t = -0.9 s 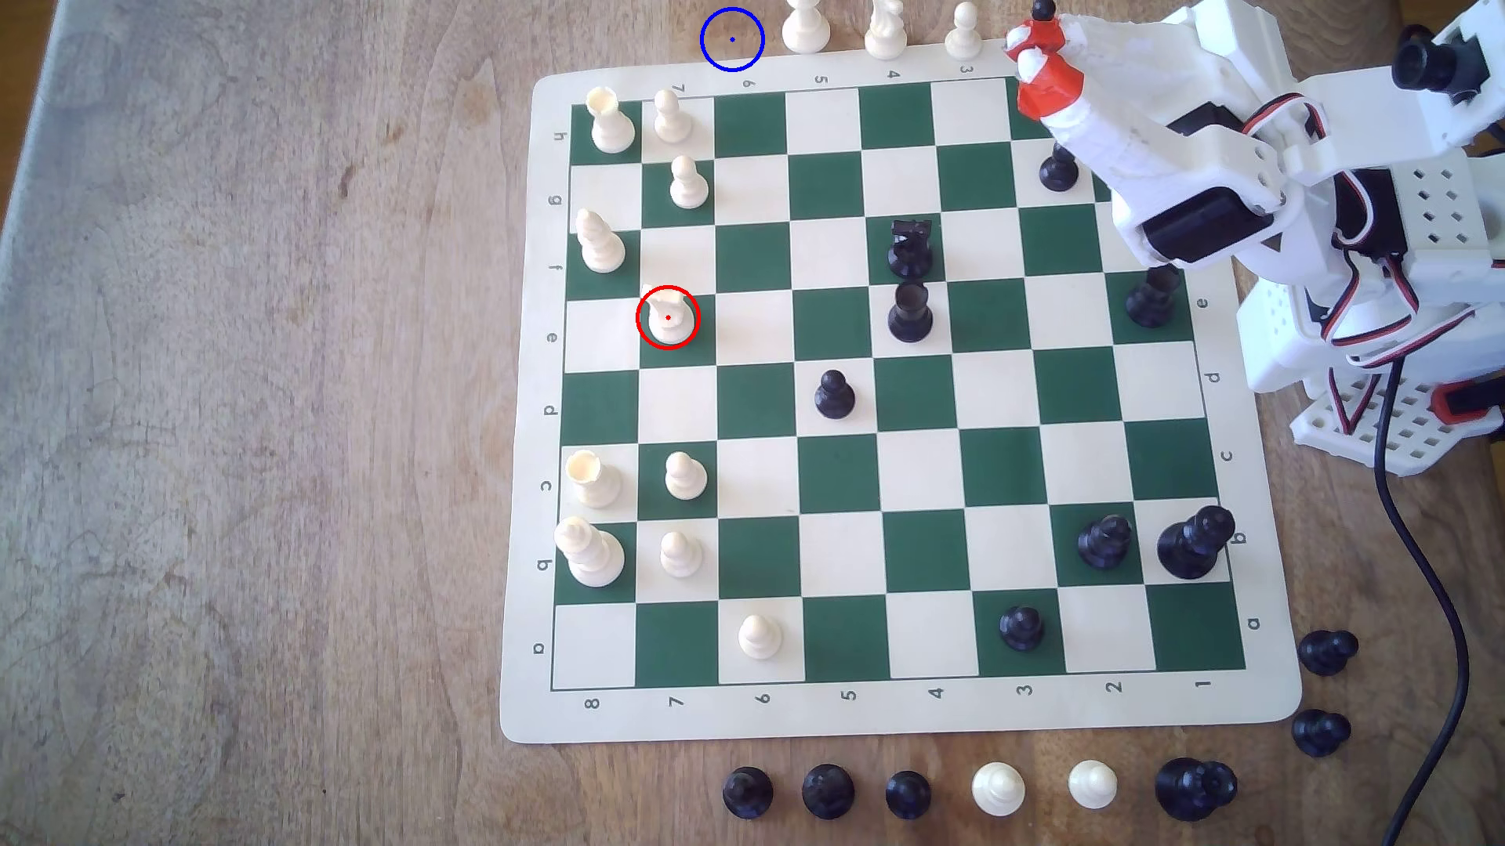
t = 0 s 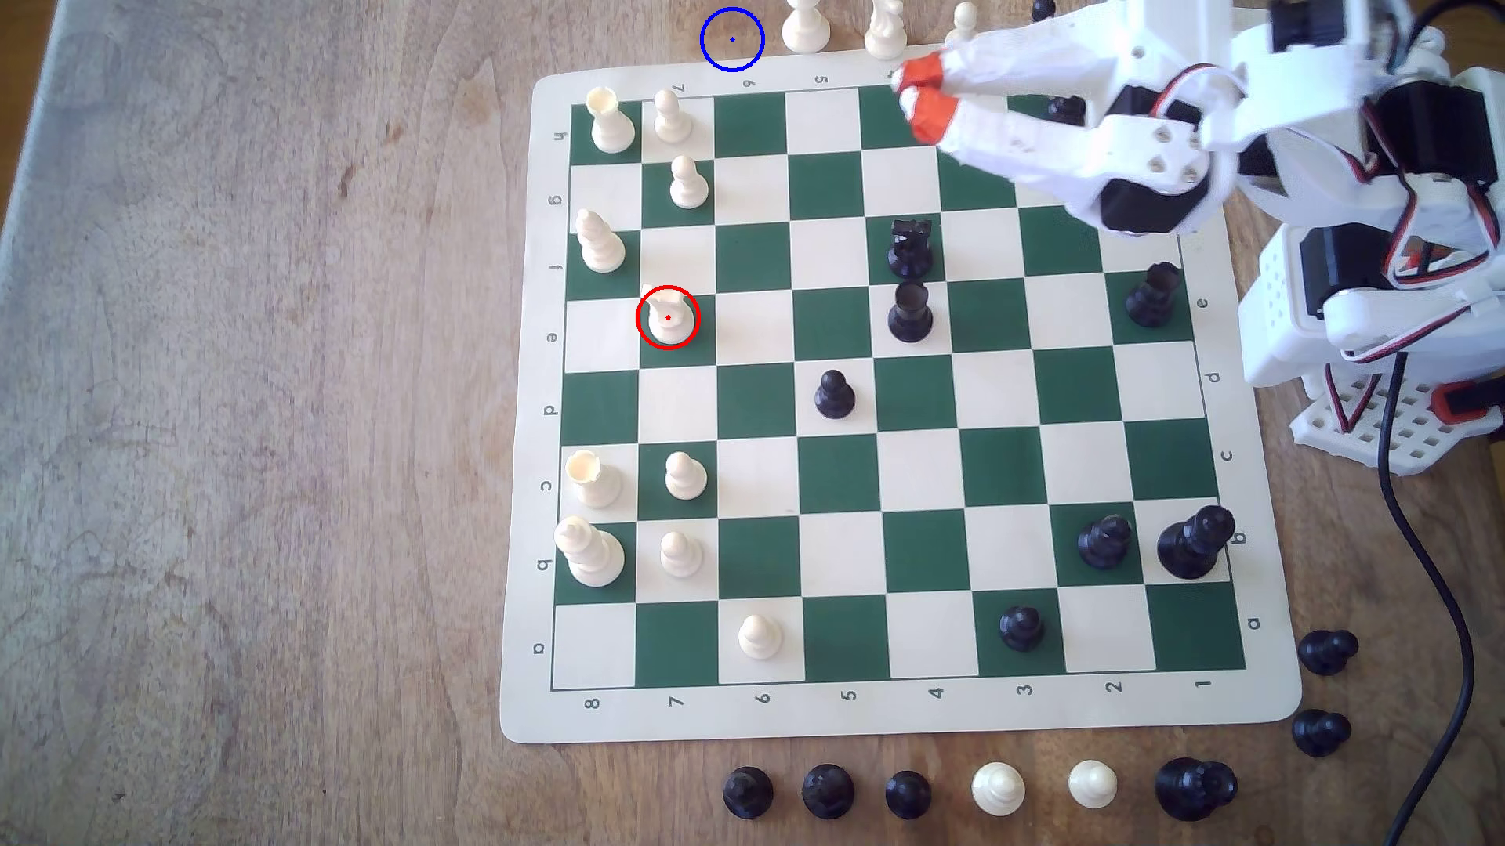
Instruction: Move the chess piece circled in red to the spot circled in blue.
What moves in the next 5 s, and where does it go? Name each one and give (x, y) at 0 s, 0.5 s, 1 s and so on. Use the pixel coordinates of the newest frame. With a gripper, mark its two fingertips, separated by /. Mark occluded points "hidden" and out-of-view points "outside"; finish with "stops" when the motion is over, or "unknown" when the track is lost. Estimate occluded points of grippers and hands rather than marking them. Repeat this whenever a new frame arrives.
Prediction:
white chess piece: (670, 317) (670, 317) (670, 317) (670, 317) (670, 317) (670, 317) (670, 317) (670, 317) (670, 317) (670, 310) (687, 219)
gripper: (872, 151)/(872, 151) (783, 246)/(783, 246) (728, 253)/(728, 251) (674, 279)/(677, 265) (654, 287)/(658, 256) (663, 307)/(668, 275) (657, 318)/(661, 290) (643, 319)/(646, 294) (643, 319)/(646, 299) (652, 318)/(653, 311) (668, 212)/(670, 205)

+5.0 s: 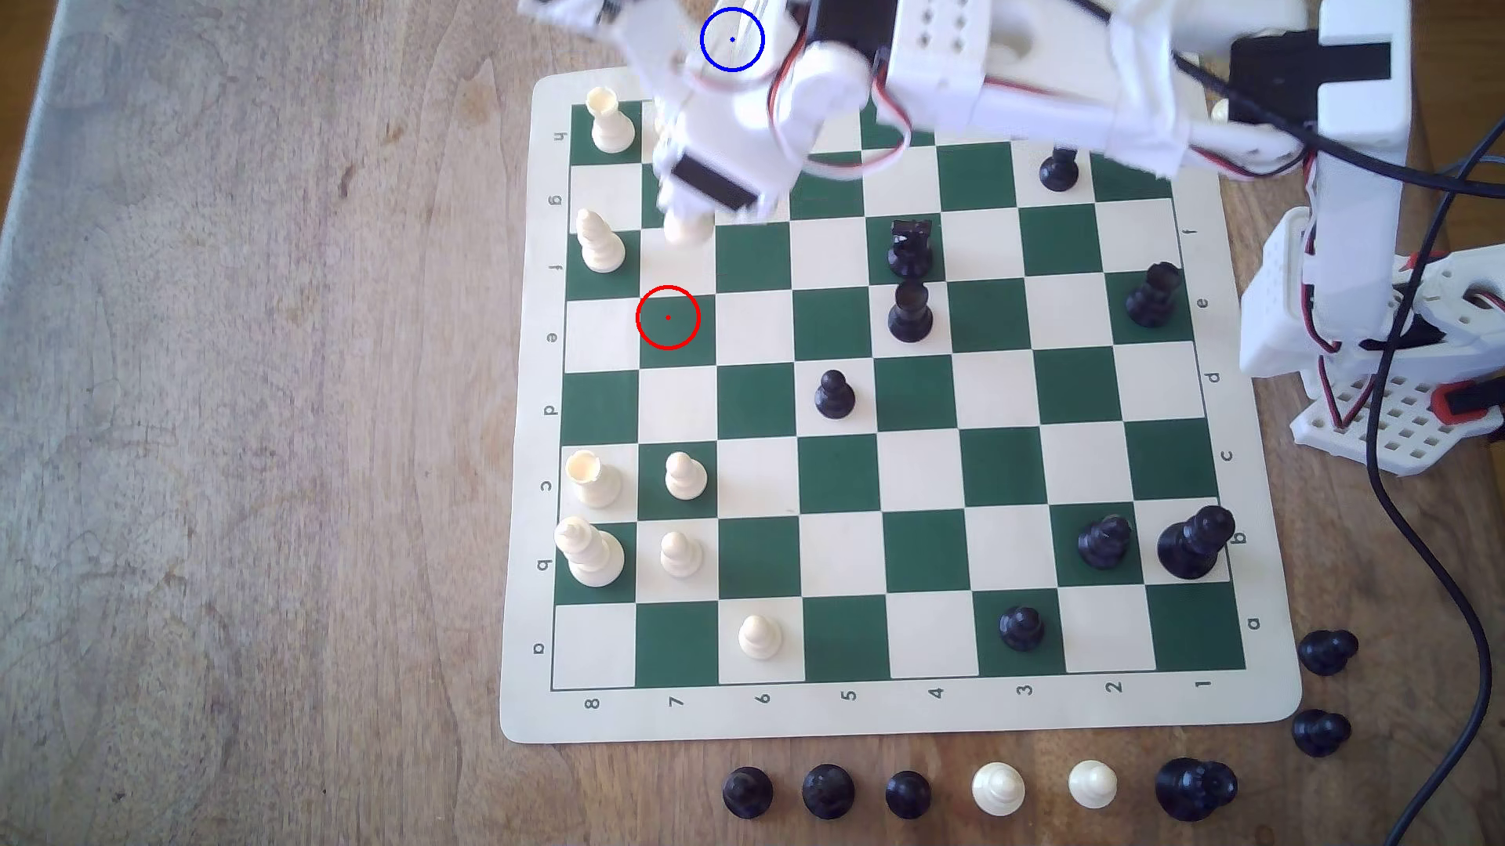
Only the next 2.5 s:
white chess piece: (687, 219) (727, 89) (737, 35) stops
gripper: (668, 212)/(670, 205) (729, 27)/(733, 20) (721, 6)/(725, 1) (714, 8)/(718, 3) (705, 12)/(709, 7) (703, 28)/(707, 23)

